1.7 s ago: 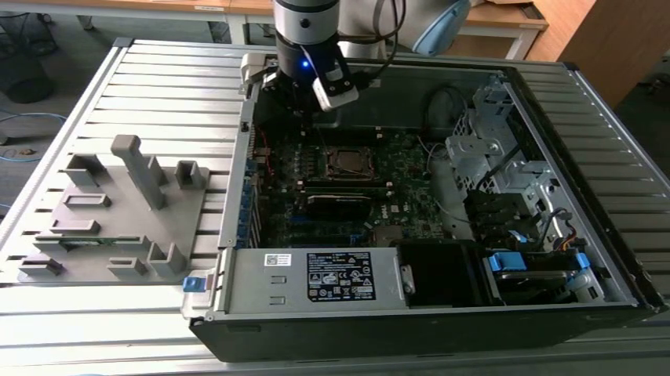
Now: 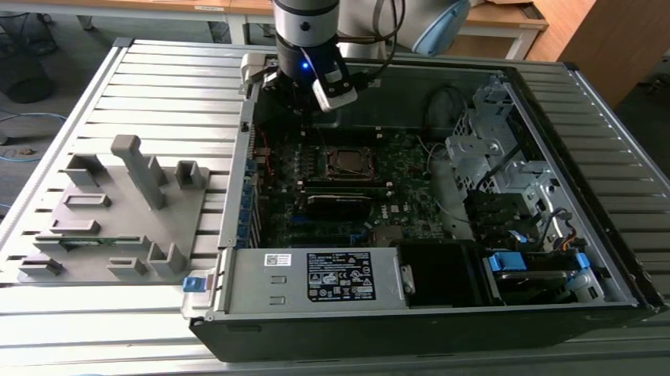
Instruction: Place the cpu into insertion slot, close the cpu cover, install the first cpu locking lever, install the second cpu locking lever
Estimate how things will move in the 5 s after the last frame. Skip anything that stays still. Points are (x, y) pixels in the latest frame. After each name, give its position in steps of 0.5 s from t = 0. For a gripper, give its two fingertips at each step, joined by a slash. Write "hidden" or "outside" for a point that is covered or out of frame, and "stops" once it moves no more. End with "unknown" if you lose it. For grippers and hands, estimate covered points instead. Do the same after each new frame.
thin metal CPU locking lever: (321, 134) (322, 133) (323, 133) (324, 133) (325, 133) (327, 132) (333, 133) (342, 137) stops
gripper: (311, 125)/(311, 125) (311, 124)/(311, 124) (312, 124)/(312, 124) (316, 124)/(316, 124) (321, 124)/(321, 124) (325, 124)/(325, 124) (328, 124)/(328, 124) stops

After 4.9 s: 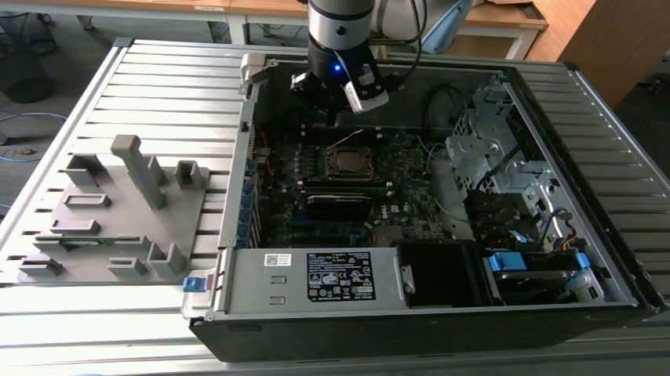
gripper: (333, 123)/(333, 123) (333, 125)/(333, 125) (333, 128)/(333, 128) (333, 130)/(333, 130) (334, 132)/(333, 132) (335, 133)/(335, 133) (339, 134)/(338, 134) stops

